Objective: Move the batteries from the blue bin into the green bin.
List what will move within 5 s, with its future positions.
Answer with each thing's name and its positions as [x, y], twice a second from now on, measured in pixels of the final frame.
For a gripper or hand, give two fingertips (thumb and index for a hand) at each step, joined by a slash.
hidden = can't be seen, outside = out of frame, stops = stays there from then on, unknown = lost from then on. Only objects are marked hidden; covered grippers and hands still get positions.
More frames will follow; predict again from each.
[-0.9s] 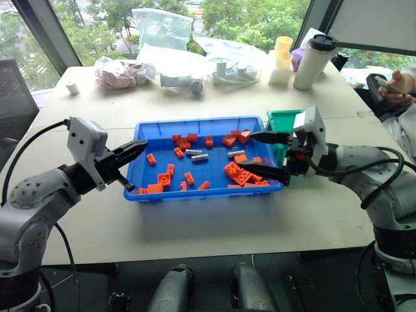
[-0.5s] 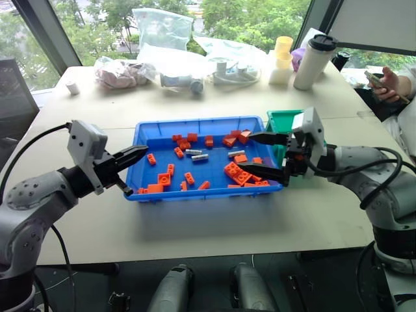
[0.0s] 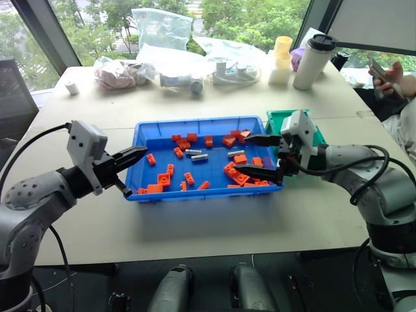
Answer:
silver battery: [200, 157] [196, 157] [199, 155] [203, 152] [228, 131] hidden hidden [279, 145] [278, 145] [280, 146] [282, 146]
silver battery: [193, 152] [189, 152] [190, 152] [191, 152] [191, 152] [188, 153] [187, 152] [186, 152] [188, 150] [297, 119] [292, 135]
left gripper: [148, 149]/[130, 195] [148, 148]/[131, 194] [149, 149]/[132, 195] [150, 150]/[133, 196] [151, 149]/[134, 195] [152, 147]/[135, 192] [149, 147]/[132, 192] [145, 148]/[128, 194] [147, 146]/[130, 192] [161, 146]/[144, 189] [164, 142]/[148, 185]
right gripper: [244, 139]/[233, 167] [207, 139]/[198, 165] [208, 144]/[202, 161] [209, 148]/[206, 157] [228, 127]/[225, 136] [221, 118]/[212, 136] [203, 123]/[192, 147] [184, 145]/[178, 162] [190, 148]/[187, 153] [299, 117]/[296, 122] [291, 98]/[274, 117]
hand on the left: [396, 62]/[370, 72] [389, 49]/[356, 59] [383, 60]/[363, 72] [377, 72]/[369, 85] [377, 74]/[369, 92] [369, 71]/[359, 88] [367, 69]/[354, 85] [369, 70]/[356, 83] [370, 77]/[359, 88] [372, 79]/[369, 92] [372, 77]/[367, 92]

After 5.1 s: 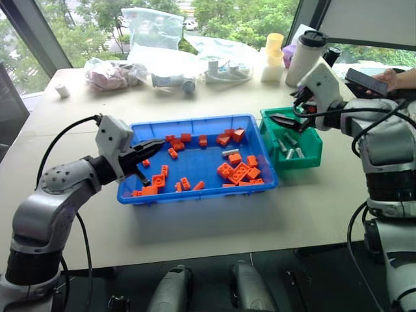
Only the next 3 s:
silver battery: [230, 153] [230, 153] [232, 153] [234, 153] [234, 152] [229, 141] [298, 121]
orange toy brick: [235, 159] [235, 159] [237, 159] [240, 158] [244, 157] stops
right gripper: [290, 94]/[269, 116] [237, 125]/[227, 147] [228, 142]/[221, 159] [233, 146]/[227, 159] [234, 150]/[231, 157] [231, 138]/[228, 144] [300, 118]/[296, 124]
hand on the left: [372, 77]/[367, 92] [372, 77]/[364, 90] [375, 77]/[369, 92] [367, 76]/[361, 91] [368, 73]/[364, 93] [365, 80]/[364, 93] [353, 92]/[357, 97]

